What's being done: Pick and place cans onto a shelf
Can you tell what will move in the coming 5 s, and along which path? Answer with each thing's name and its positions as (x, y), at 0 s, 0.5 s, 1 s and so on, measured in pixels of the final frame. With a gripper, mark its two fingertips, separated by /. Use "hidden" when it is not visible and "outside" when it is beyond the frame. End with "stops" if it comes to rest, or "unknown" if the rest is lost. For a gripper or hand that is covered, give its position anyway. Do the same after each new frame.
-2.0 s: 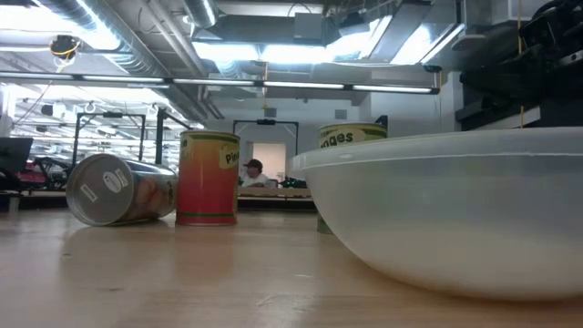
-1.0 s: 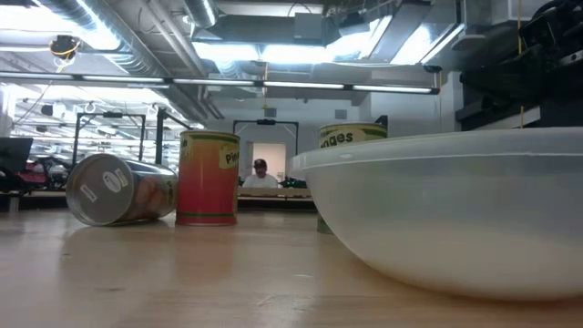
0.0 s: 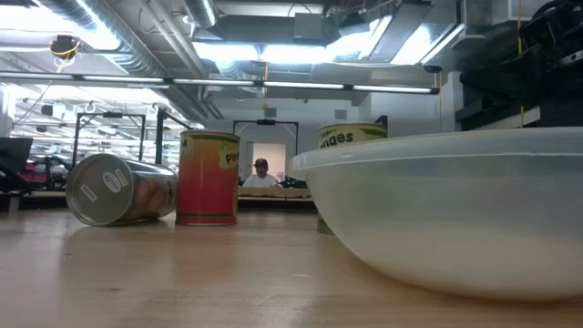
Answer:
yellow-green food can: hidden hidden hidden hidden hidden hidden hidden hidden (104, 45) (240, 33) (262, 63)
robot's left gripper: outside outside outside outside outside outside outside outside outside outside (256, 35)/(256, 35)

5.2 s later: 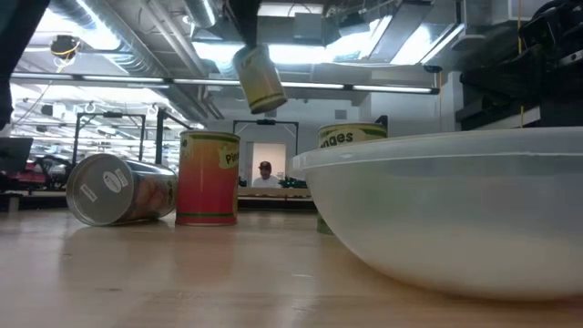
yellow-green food can: (260, 79) (238, 108) (217, 137) hidden hidden hidden hidden hidden hidden hidden hidden
robot's left gripper: (254, 51)/(254, 51) (234, 88)/(234, 88) (213, 118)/(213, 118) (211, 135)/(211, 135) (214, 135)/(214, 135) (215, 134)/(215, 134) (215, 134)/(215, 135) (215, 134)/(215, 135) (223, 126)/(223, 126) (242, 62)/(243, 61) (252, 83)/(251, 82)
robot's right gripper: (465, 83)/(462, 85) (465, 83)/(462, 85) (465, 83)/(462, 85) (465, 83)/(462, 85) (465, 83)/(462, 85) (465, 83)/(462, 85) (465, 83)/(462, 85) (465, 83)/(462, 85) (465, 83)/(462, 85) (465, 83)/(462, 85) (464, 70)/(461, 73)

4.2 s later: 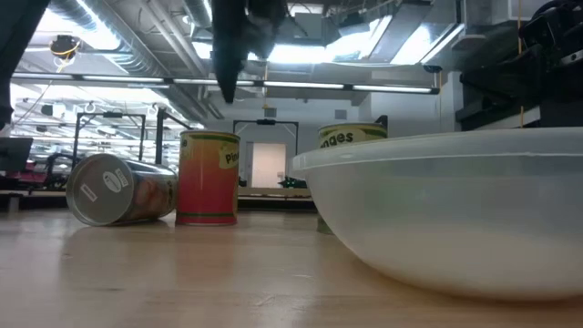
robot's left gripper: (232, 102)/(232, 102) (255, 56)/(255, 55) (253, 100)/(252, 99) (272, 103)/(272, 103) stops
robot's right gripper: (465, 83)/(462, 85) (465, 82)/(462, 84) (467, 51)/(461, 58) outside/(485, 14) outside outside/(570, 48) outside outside outside outside outside

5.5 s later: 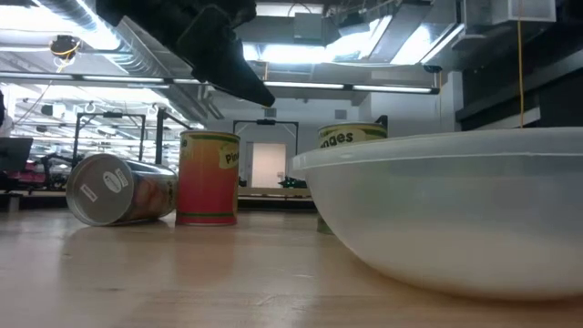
red corn can: hidden hidden (579, 41) (380, 29) (327, 98) (297, 148) (299, 153) (300, 158) (300, 161) stops
robot's left gripper: (274, 102)/(274, 101) (252, 61)/(252, 59) (193, 37)/(190, 35) (175, 26)/(171, 23) stops
robot's right gripper: outside outside outside (376, 18)/(376, 18) (305, 89)/(305, 89) (306, 129)/(306, 129) (309, 135)/(309, 135) (308, 136)/(307, 137) (303, 135)/(302, 135) (298, 133)/(296, 132) (291, 130)/(289, 130)

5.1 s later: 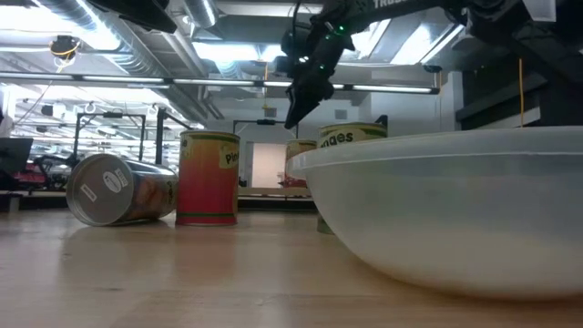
red corn can: (301, 164) (301, 164) (301, 164) (301, 164) (301, 164) (301, 164) (300, 164) (298, 165) (289, 165) (274, 163) (268, 161)
robot's right gripper: (288, 129)/(287, 129) (286, 120)/(286, 119) (284, 125)/(287, 126) (283, 131)/(287, 132) (282, 137)/(286, 139) (286, 139)/(290, 139) (287, 149)/(290, 150) (285, 149)/(288, 149) (282, 147)/(282, 147) (266, 139)/(266, 139) (267, 137)/(267, 137)

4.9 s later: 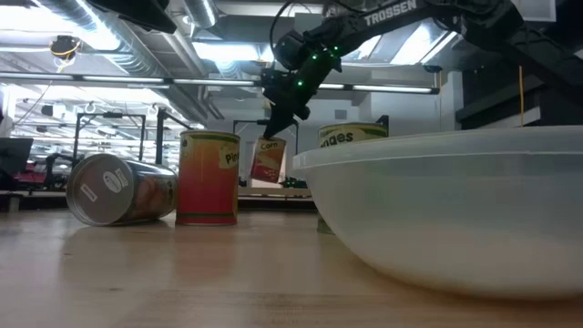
robot's right gripper: (267, 137)/(267, 137) (265, 144)/(265, 144) (265, 144)/(266, 144) (265, 144)/(266, 145) (265, 144)/(266, 145) (264, 144)/(267, 145) (264, 143)/(267, 144) (285, 93)/(288, 97) (332, 43)/(331, 51) (350, 15)/(345, 27) (385, 43)/(377, 56)

